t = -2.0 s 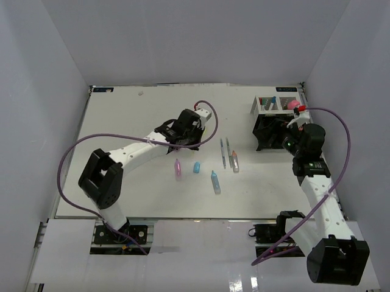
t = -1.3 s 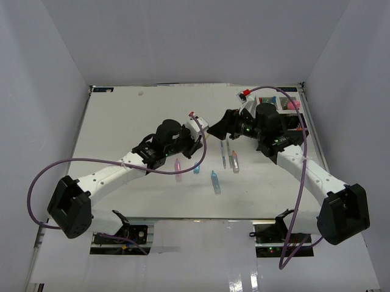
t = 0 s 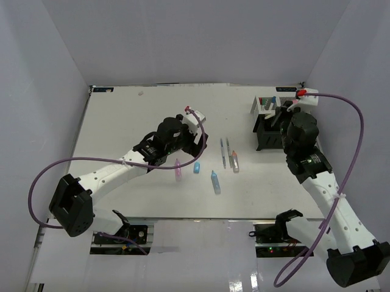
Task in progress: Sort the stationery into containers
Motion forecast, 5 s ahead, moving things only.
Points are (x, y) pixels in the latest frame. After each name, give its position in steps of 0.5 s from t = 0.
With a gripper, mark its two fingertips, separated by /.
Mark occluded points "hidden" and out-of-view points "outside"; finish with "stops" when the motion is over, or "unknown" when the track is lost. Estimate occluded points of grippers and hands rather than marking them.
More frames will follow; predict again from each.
yellow pen: (276, 114) (295, 129) (294, 127) hidden hidden hidden hidden hidden hidden hidden hidden
thin blue pen: (223, 153) (223, 153) (223, 153) (223, 153) (223, 153) (224, 153) (221, 152) (218, 151) (226, 139) hidden hidden
robot's left gripper: (191, 133)/(206, 145) (188, 138)/(204, 148) (189, 140)/(205, 149) (197, 139)/(215, 141) (209, 147)/(225, 148) (213, 151)/(225, 152) (214, 152)/(220, 152) (216, 151)/(217, 151) (226, 135)/(227, 136) (236, 142)/(237, 143) (239, 146)/(240, 147)
robot's right gripper: (279, 107)/(280, 108) (308, 113)/(309, 114) (295, 116)/(305, 120) (290, 116)/(308, 123) (276, 124)/(293, 129) (273, 125)/(291, 129) (272, 126)/(290, 130) (266, 128)/(283, 130) (252, 131)/(266, 131) (243, 134)/(253, 133) (241, 135)/(246, 135)

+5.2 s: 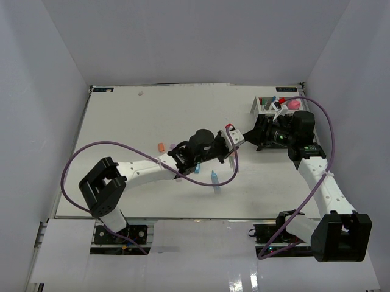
thin blue pen: hidden hidden (250, 136) (296, 117) hidden hidden hidden hidden hidden hidden hidden
robot's left gripper: (238, 146)/(239, 147) (238, 144)/(239, 145) (222, 137)/(236, 152) (200, 148)/(217, 156) (194, 156)/(211, 162) (197, 156)/(216, 158) (207, 152)/(225, 151) (213, 146)/(229, 144) stops
robot's right gripper: (242, 135)/(245, 135) (243, 136)/(243, 136) (256, 128)/(257, 128) (301, 113)/(302, 113) (301, 116)/(302, 117) (292, 117)/(309, 124) (279, 125)/(296, 131) (272, 131)/(288, 135) (270, 134)/(286, 138) stops

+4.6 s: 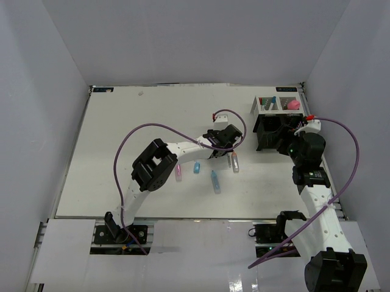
thin grey-green pen: (229, 152) (229, 152) (230, 152) (227, 152) (221, 152) (218, 152) hidden hidden hidden hidden (283, 120)
robot's left gripper: (215, 146)/(226, 146) (215, 146)/(228, 146) (219, 145)/(231, 145) (221, 147)/(227, 147) (220, 149)/(220, 149) (223, 136)/(224, 136) (232, 136)/(233, 136) (238, 140)/(239, 141) (239, 141)/(239, 142) (226, 132)/(238, 147) (163, 117)/(181, 118)
robot's right gripper: (269, 134)/(285, 138) (268, 135)/(284, 140) (268, 135)/(284, 140) (268, 135)/(284, 140) (265, 136)/(281, 140) (255, 134)/(269, 135) (248, 132)/(258, 132) (238, 135)/(246, 134) (240, 134)/(241, 134) (251, 128)/(251, 128) (293, 111)/(294, 111)

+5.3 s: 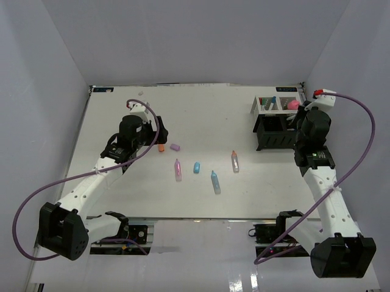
thin grey-green pen: (297, 116) (294, 126) hidden (297, 128) stops
blue highlighter: (216, 182) (216, 182) (216, 182) (216, 182) (216, 182) hidden (216, 182) (216, 183) (210, 162) (206, 147) (204, 139)
robot's left gripper: (149, 132)/(167, 132) (147, 136)/(165, 136) (147, 137)/(165, 137) (146, 141)/(165, 140) (145, 142)/(163, 141) (145, 142)/(163, 141) (145, 142)/(163, 141) (146, 142)/(164, 141) (163, 134)/(178, 133) (189, 136)/(203, 139) (198, 139)/(210, 141)
robot's right gripper: (302, 109)/(302, 110) (299, 117)/(303, 118) (286, 114)/(303, 119) (233, 144)/(249, 142) (214, 178)/(227, 174) (213, 188)/(224, 184) (213, 190)/(222, 187) (216, 190)/(220, 189) (210, 171)/(214, 170) (202, 154)/(207, 153) (201, 150)/(206, 149)

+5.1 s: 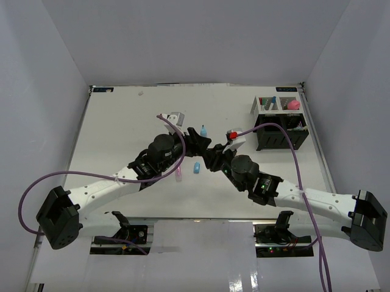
blue highlighter: (204, 138) (205, 137) (181, 126) (158, 126) (157, 129) (158, 130) stops
robot's left gripper: (199, 138)/(211, 140) (209, 138)/(211, 139) (188, 131)/(191, 131) (159, 127)/(161, 127) (159, 131)/(162, 132) (161, 132)/(164, 132) stops
robot's right gripper: (201, 150)/(206, 149) (202, 149)/(207, 148) (203, 162)/(221, 157) (191, 169)/(208, 161) (191, 172)/(207, 165) (198, 170)/(213, 165) (205, 167)/(220, 163) (208, 162)/(222, 158) (203, 157)/(218, 153) (199, 148)/(214, 146) (195, 154)/(210, 150)

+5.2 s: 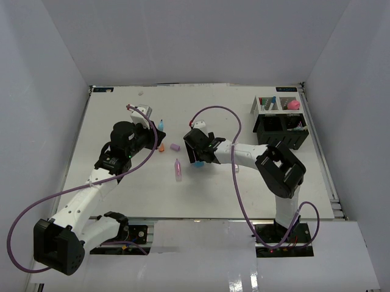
blue highlighter: (160, 130) (160, 130) (160, 130) (160, 130) (161, 131) (161, 131) (165, 134) stops
blue highlighter cap: (199, 164) (200, 165) hidden (203, 164) (203, 164) (203, 164) hidden (192, 113) (186, 114) (175, 115) (172, 116)
robot's left gripper: (162, 132)/(165, 133) (162, 132)/(165, 133) (162, 133)/(165, 133) (163, 133)/(165, 134) (163, 133)/(165, 134) (163, 133)/(166, 134) (167, 135)/(169, 137) (173, 139)/(175, 141) (173, 138)/(175, 140) stops
robot's right gripper: (194, 156)/(209, 152) (194, 162)/(208, 156) (199, 166)/(213, 159) (195, 161)/(210, 156) (195, 163)/(207, 160) (197, 163)/(206, 162) (205, 162)/(209, 161) (201, 116)/(205, 115) (177, 114)/(181, 113) (170, 115)/(174, 114) (167, 117)/(172, 116)

